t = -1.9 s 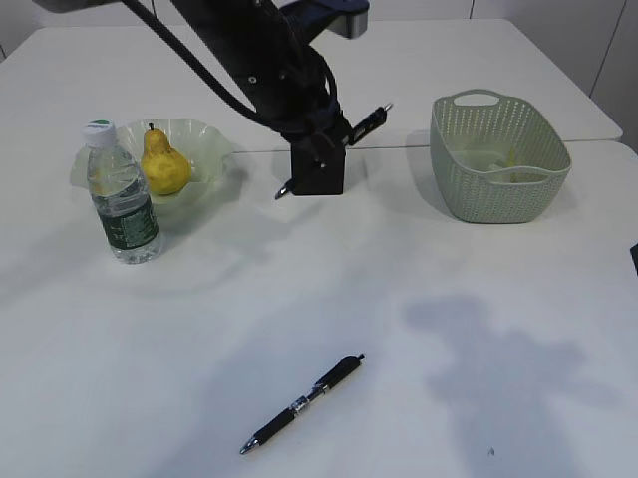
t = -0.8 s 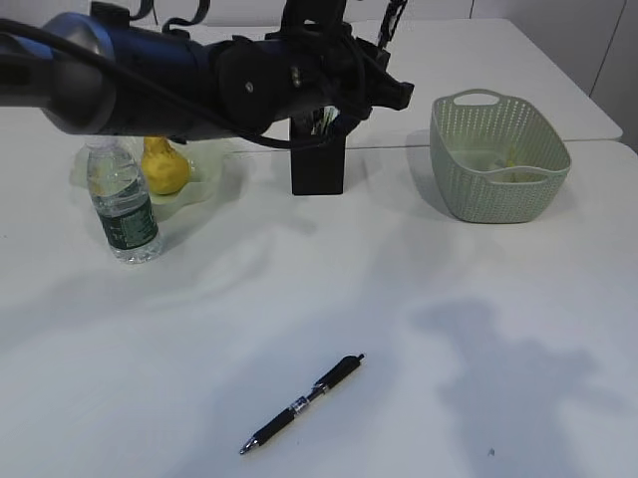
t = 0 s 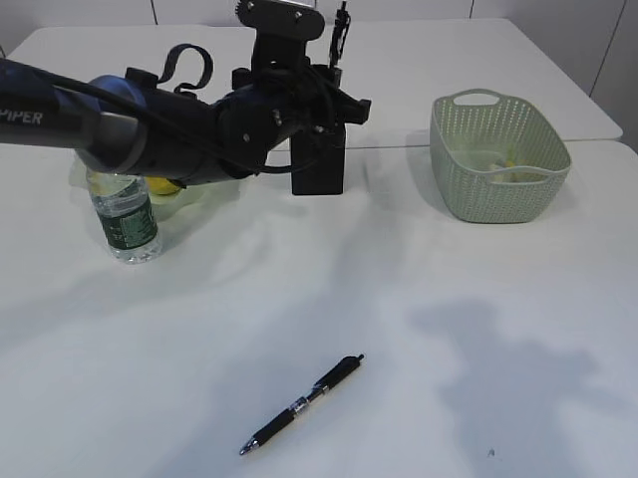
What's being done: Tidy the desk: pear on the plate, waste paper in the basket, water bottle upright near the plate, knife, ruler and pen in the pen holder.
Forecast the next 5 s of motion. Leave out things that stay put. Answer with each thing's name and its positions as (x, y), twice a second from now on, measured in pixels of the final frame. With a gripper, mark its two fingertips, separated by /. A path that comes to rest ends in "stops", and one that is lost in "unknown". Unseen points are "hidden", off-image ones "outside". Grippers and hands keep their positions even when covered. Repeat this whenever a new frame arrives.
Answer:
black pen: (333, 72) (323, 72) (313, 72) (302, 72) (301, 75) (310, 95) (324, 104) (323, 118) (322, 133) (322, 138) (322, 138)
robot's left gripper: (331, 71)/(336, 72) (304, 43)/(309, 43) (321, 61)/(326, 61) (305, 71)/(310, 71) (302, 74)/(307, 75) (311, 95)/(316, 95) (327, 105)/(332, 106) (317, 106)/(321, 106) (309, 105)/(326, 107) (307, 94)/(328, 97) (304, 61)/(326, 69)

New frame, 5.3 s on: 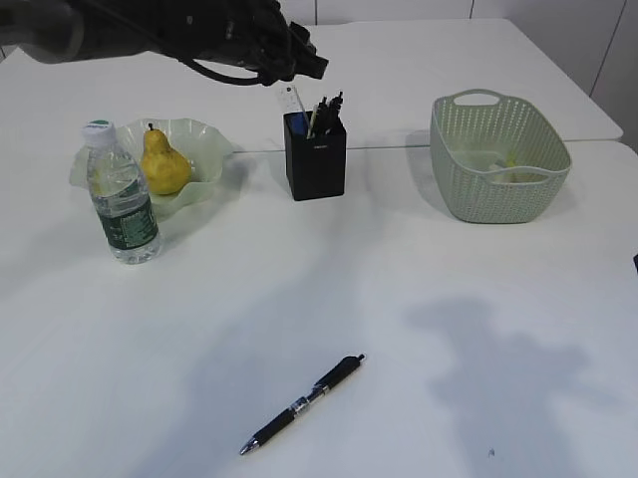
robot's left gripper: (287, 45)/(308, 53) (246, 44)/(268, 53) (232, 121)/(253, 131) (281, 168)/(307, 185) (275, 270)/(302, 289) (294, 332)/(325, 357) (291, 355)/(325, 379) (286, 366)/(321, 389) (291, 386)/(326, 409) (302, 408)/(336, 433) (300, 404)/(334, 428)

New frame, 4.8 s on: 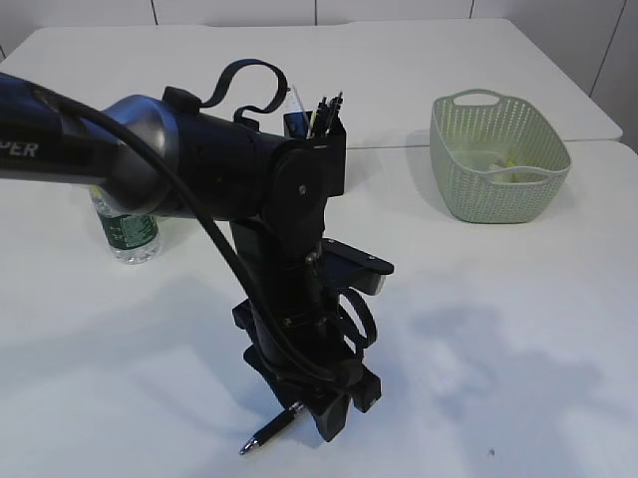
black pen: (303, 403) (303, 403) (303, 403) (303, 403) (303, 403) (303, 403) (302, 401) (333, 323) (370, 187) (398, 83) (349, 20)
robot's left gripper: (301, 405)/(336, 429) (296, 400)/(329, 425) (300, 393)/(333, 417) (300, 391)/(332, 414) (298, 404)/(327, 427) (297, 406)/(316, 422) (296, 403)/(301, 407) (323, 338)/(327, 342) (358, 187)/(362, 191) (389, 88)/(394, 91) (345, 14)/(350, 15)

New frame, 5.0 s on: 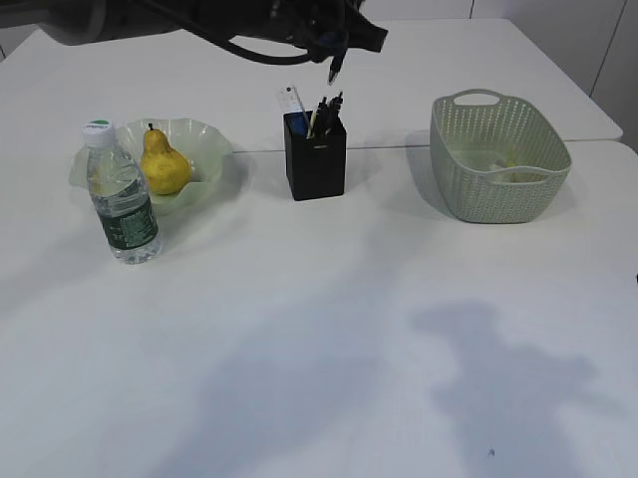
black pen: (350, 18) (342, 42) (319, 53) (317, 73) (298, 72) (296, 83) (300, 101) (304, 112) (304, 113) (306, 115) (318, 130)
robot's left gripper: (347, 19)/(352, 20) (343, 49)/(348, 49) (321, 50)/(326, 50) (320, 78)/(325, 78) (301, 75)/(305, 75) (298, 84)/(302, 84) (300, 102)/(304, 102) (306, 115)/(310, 115) (306, 115)/(310, 115) (306, 115)/(311, 115) (296, 118)/(321, 118)
robot's right gripper: outside outside outside outside outside (636, 303)/outside (630, 298)/outside (627, 293)/outside (625, 291)/outside (624, 290)/outside (620, 284)/outside

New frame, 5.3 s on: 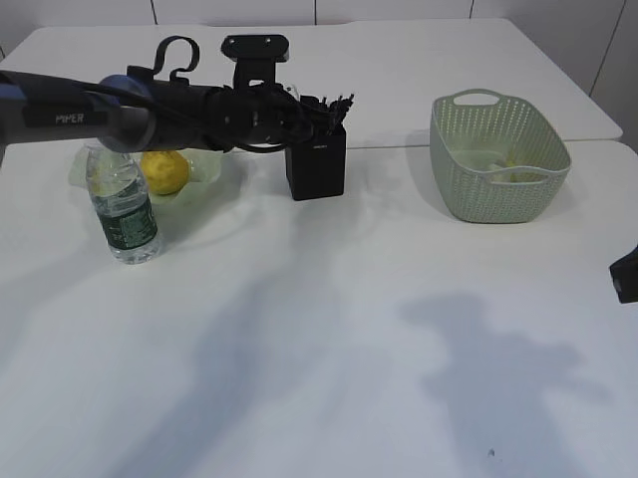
robot's left gripper: (294, 116)/(323, 117) (281, 88)/(311, 94) (271, 32)/(298, 37) outside outside outside stops
robot's right gripper: (619, 283)/outside (619, 283)/outside (619, 283)/outside (628, 273)/outside outside outside outside outside outside outside outside

